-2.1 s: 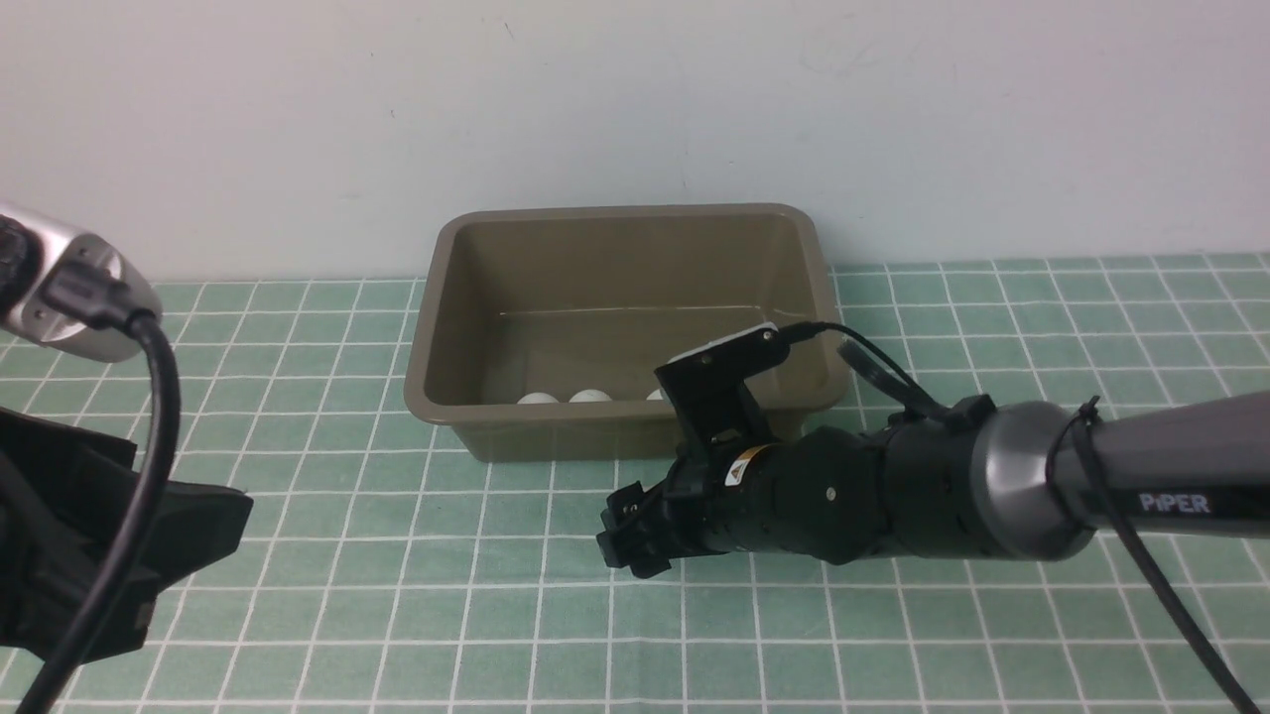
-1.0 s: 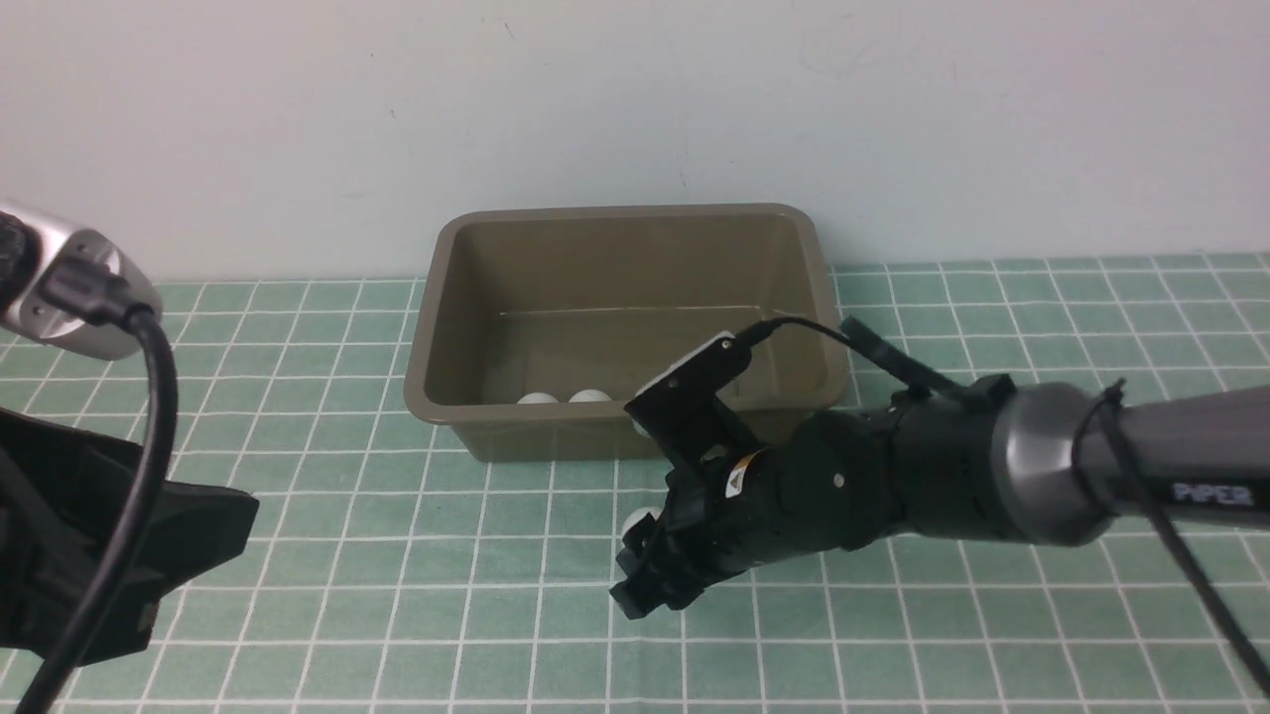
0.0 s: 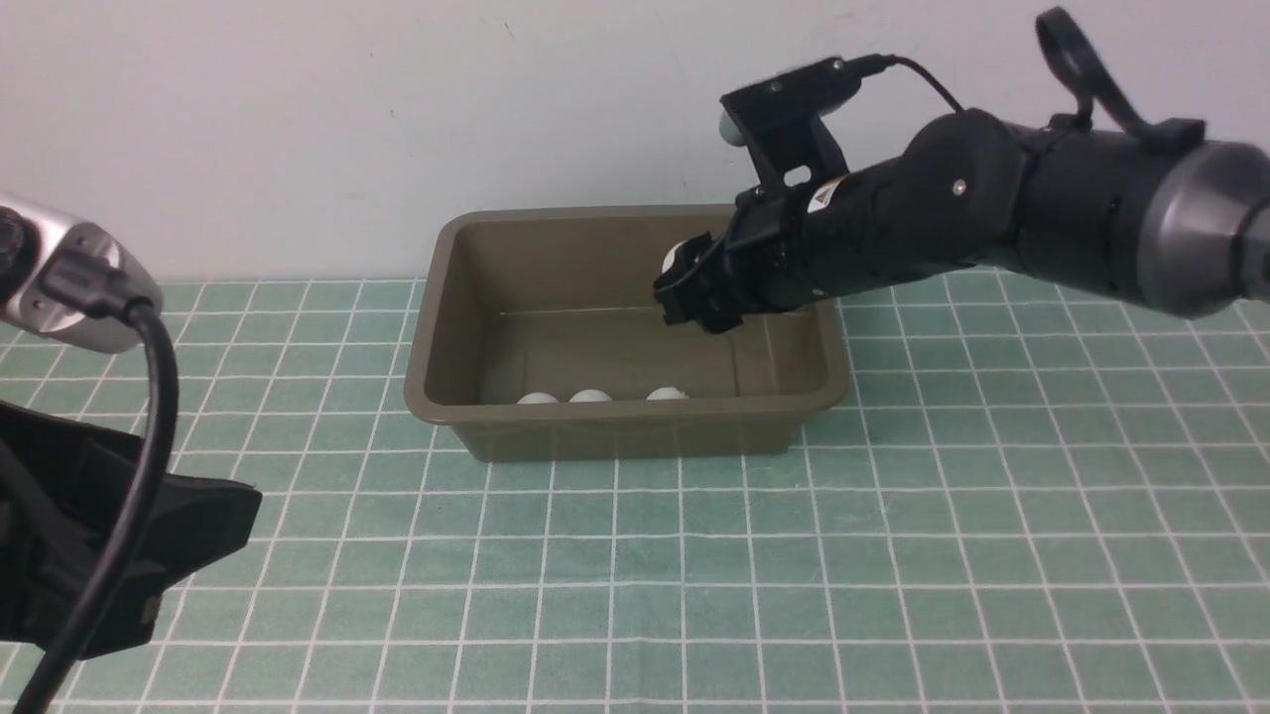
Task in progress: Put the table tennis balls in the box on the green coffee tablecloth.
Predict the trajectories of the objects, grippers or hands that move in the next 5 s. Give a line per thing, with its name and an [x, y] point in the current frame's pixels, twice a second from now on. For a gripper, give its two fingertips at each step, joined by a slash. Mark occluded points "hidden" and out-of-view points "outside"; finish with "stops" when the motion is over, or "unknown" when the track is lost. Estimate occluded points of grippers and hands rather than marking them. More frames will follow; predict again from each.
white table tennis ball: [687, 266] [725, 303] [733, 309] [716, 304] [695, 305] [663, 311] [661, 313] [670, 313] stops
white table tennis ball: [667, 411] [650, 412] [651, 413] [674, 413] [702, 415] [702, 415] [687, 411] stops
robot's left gripper: [150, 468]/[241, 512] [150, 468]/[241, 512] [151, 463]/[243, 507] [163, 456]/[254, 499] [171, 459]/[262, 501] [171, 459]/[262, 501] [168, 474]/[258, 517] [168, 478]/[258, 520] [172, 479]/[262, 522] [175, 504]/[263, 547] [178, 512]/[265, 555]
robot's right gripper: [655, 301]/[721, 272] outside outside outside [1209, 648]/outside [1193, 667]/outside [1193, 666]/outside [1192, 666]/outside [1256, 667]/outside outside outside

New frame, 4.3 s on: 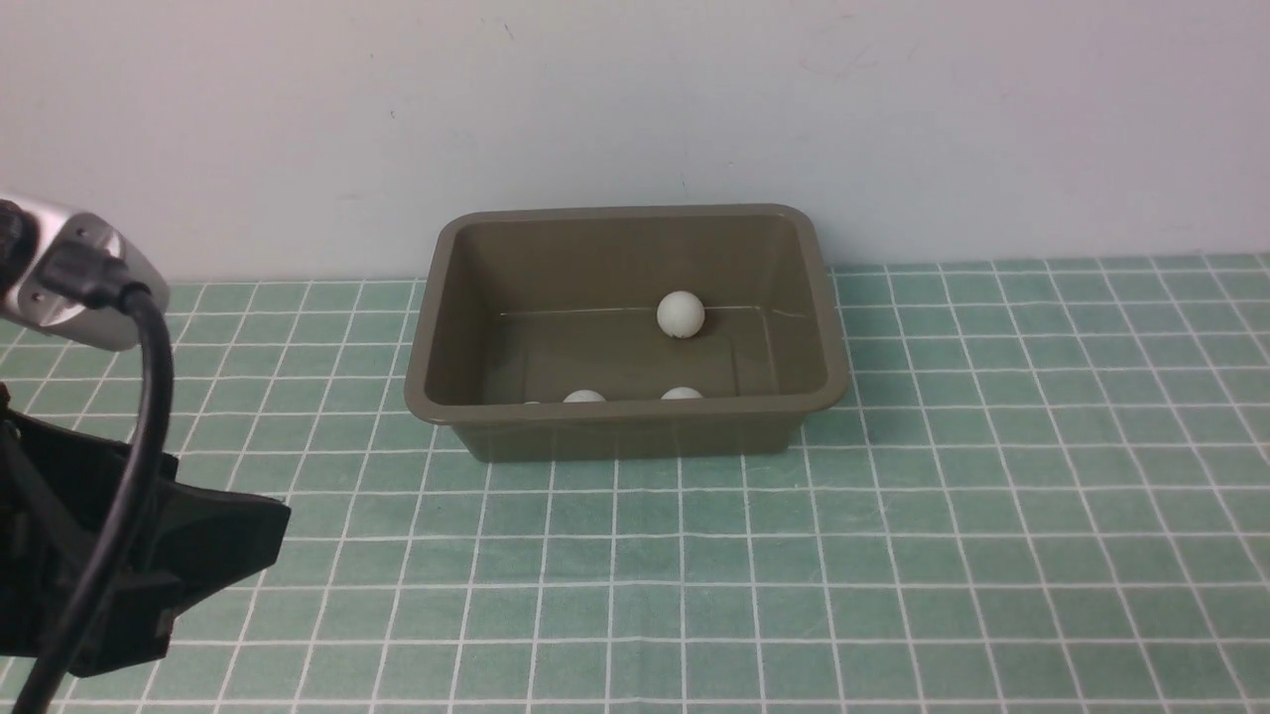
robot's left gripper: [179, 486]/[268, 528] [174, 511]/[263, 554] [189, 517]/[276, 559] [190, 519]/[277, 562] [192, 520]/[279, 562] [224, 469]/[311, 505] [217, 391]/[306, 433] [44, 524]/[140, 535] outside/[82, 627] outside/[62, 692] outside

